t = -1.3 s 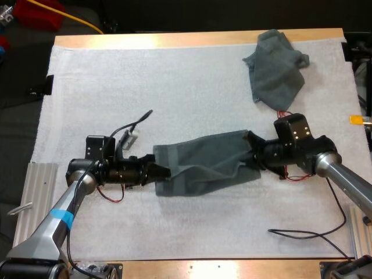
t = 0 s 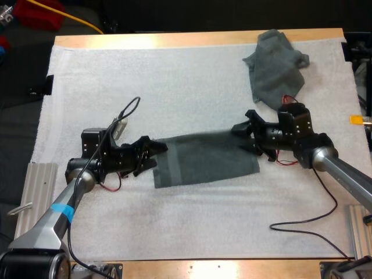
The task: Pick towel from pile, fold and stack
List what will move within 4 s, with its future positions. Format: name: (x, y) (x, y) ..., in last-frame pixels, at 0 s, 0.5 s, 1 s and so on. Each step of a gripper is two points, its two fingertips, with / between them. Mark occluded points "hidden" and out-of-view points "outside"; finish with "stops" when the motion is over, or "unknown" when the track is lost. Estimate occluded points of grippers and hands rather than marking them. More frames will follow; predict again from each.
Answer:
robot's left gripper: (161, 160)/(169, 143) (167, 153)/(172, 137) (162, 144)/(167, 131) (144, 162)/(158, 153) (118, 170)/(140, 165) (120, 172)/(141, 168) (124, 173)/(144, 169) stops
robot's right gripper: (236, 127)/(246, 136) (233, 124)/(245, 132) (239, 132)/(253, 137) (251, 143)/(268, 144) (266, 145)/(287, 141) (264, 143)/(284, 136) (263, 141)/(281, 138) (253, 149)/(267, 147) (235, 158)/(248, 155)

